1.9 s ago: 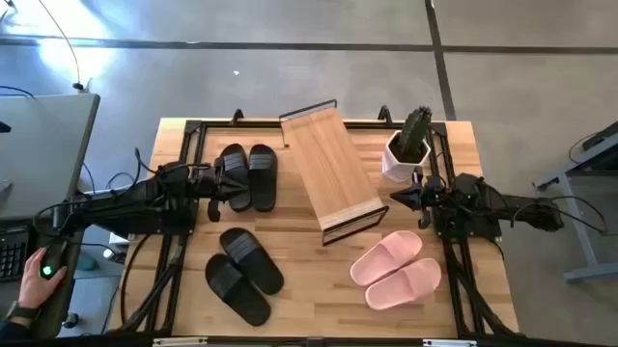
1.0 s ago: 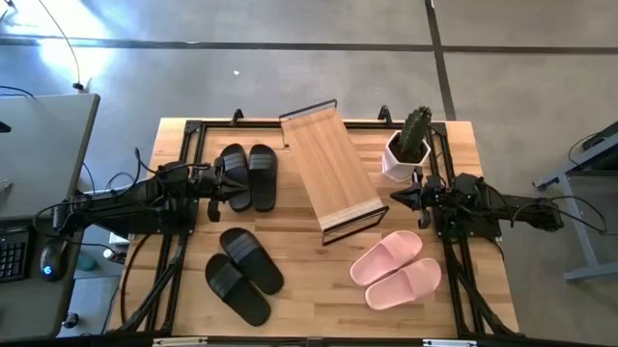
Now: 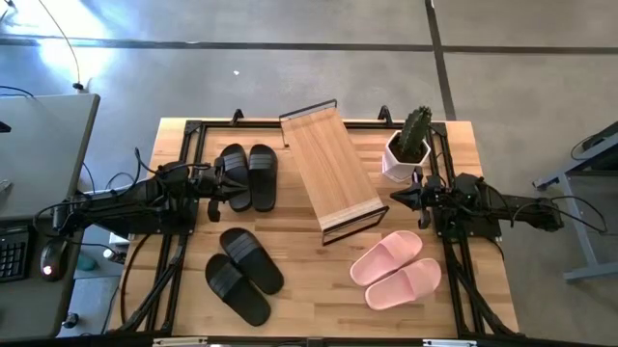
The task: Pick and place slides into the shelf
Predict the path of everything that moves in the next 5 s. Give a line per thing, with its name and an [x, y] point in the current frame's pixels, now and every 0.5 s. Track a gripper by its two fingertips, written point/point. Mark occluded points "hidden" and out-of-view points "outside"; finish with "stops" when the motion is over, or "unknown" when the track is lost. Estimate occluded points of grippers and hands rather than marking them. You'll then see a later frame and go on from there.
robot's left gripper: [249, 190]/[249, 190] [249, 190]/[249, 190] [249, 185]/[249, 185] [248, 182]/[248, 183] [236, 161]/[236, 161] [245, 149]/[245, 149] [234, 159]/[234, 159] [231, 165]/[231, 166] [227, 166]/[230, 175] [230, 160]/[234, 173] [226, 157]/[232, 168]

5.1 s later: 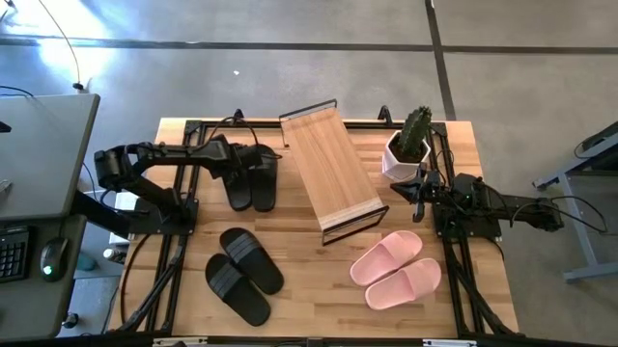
black slide sandal: [236, 176] [236, 170] [241, 168] [246, 166] [249, 162] [265, 190] [290, 168] [308, 149] [318, 141] stops
robot's left gripper: [226, 156]/[231, 167] [227, 157]/[229, 160] [228, 158]/[228, 159] [236, 153]/[236, 153] [242, 143]/[242, 143] [269, 169]/[269, 169] [295, 156]/[295, 156] [312, 135]/[312, 135] [326, 132]/[326, 132] stops

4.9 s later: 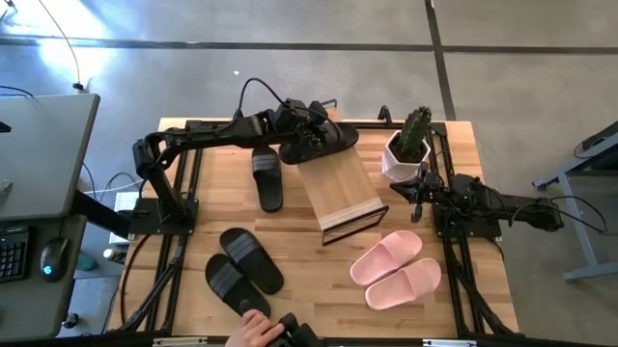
robot's left gripper: [325, 131]/[325, 131] [326, 130]/[324, 133] [323, 130]/[319, 135] [321, 125]/[317, 131] [308, 131]/[303, 138] [275, 132]/[276, 142] [256, 161]/[259, 166] [257, 168]/[258, 171] [257, 179]/[259, 183] [256, 177]/[259, 186] [261, 173]/[264, 182]

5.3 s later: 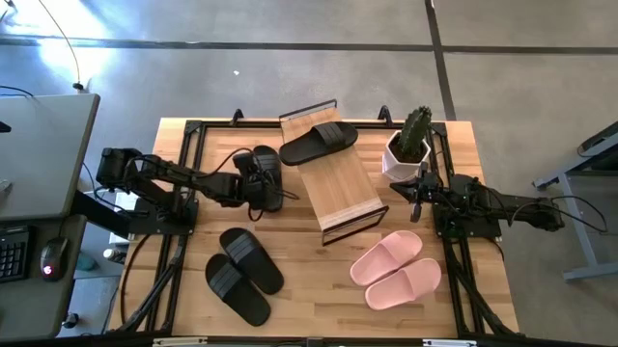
black slide sandal: [267, 178] [267, 178] [266, 176] [266, 181] [263, 196] [261, 210] [270, 212] [295, 197] [321, 181] [330, 173] [329, 169]
robot's left gripper: [259, 168]/[262, 177] [253, 159]/[257, 168] [258, 162]/[260, 166] [258, 165]/[259, 165] [259, 174]/[259, 174] [253, 184]/[253, 184] [266, 195]/[266, 195] [285, 171]/[285, 171] [333, 161]/[333, 161] [339, 159]/[339, 159] [337, 157]/[337, 157]

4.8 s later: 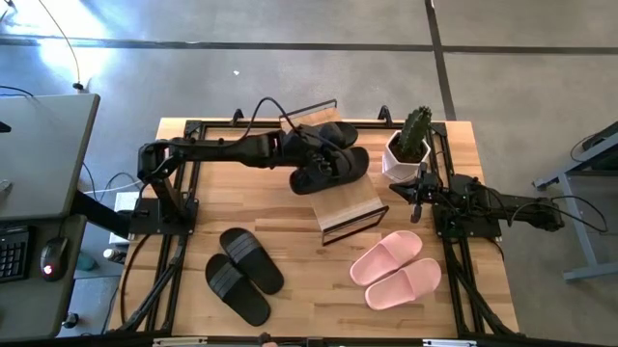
robot's left gripper: [337, 158]/[337, 158] [336, 154]/[336, 154] [337, 152]/[335, 154] [339, 149]/[336, 152] [335, 144]/[333, 148] [329, 144]/[327, 148] [307, 136]/[306, 141] [285, 196]/[286, 202] [251, 271]/[251, 277] [230, 273]/[232, 279] [231, 278]/[234, 283]

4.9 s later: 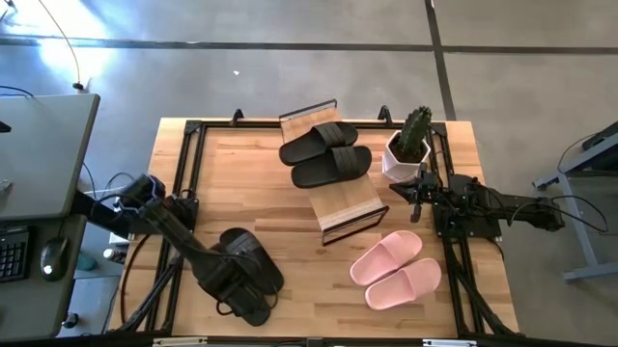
black slide sandal: [238, 290] [238, 290] [235, 288] [229, 282] [226, 279] [224, 277] [223, 276] [221, 273] stops
robot's left gripper: [231, 278]/[234, 283] [233, 275]/[236, 280] [233, 281]/[235, 286] [218, 267]/[221, 272] [221, 272]/[224, 277] [218, 265]/[221, 270] [216, 267]/[219, 272] [210, 261]/[213, 266] [210, 261]/[213, 265] [207, 258]/[210, 262] [207, 257]/[210, 262]

